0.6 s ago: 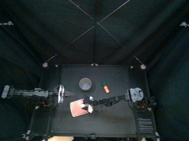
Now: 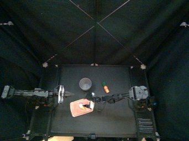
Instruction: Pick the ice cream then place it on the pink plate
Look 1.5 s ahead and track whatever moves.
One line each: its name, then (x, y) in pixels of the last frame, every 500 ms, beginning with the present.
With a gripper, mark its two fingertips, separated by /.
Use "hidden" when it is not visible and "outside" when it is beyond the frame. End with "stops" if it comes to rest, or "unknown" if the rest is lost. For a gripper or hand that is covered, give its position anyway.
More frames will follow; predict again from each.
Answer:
right gripper: (83, 106)/(84, 99) (100, 98)/(99, 90) (111, 102)/(110, 94) (113, 103)/(112, 95)

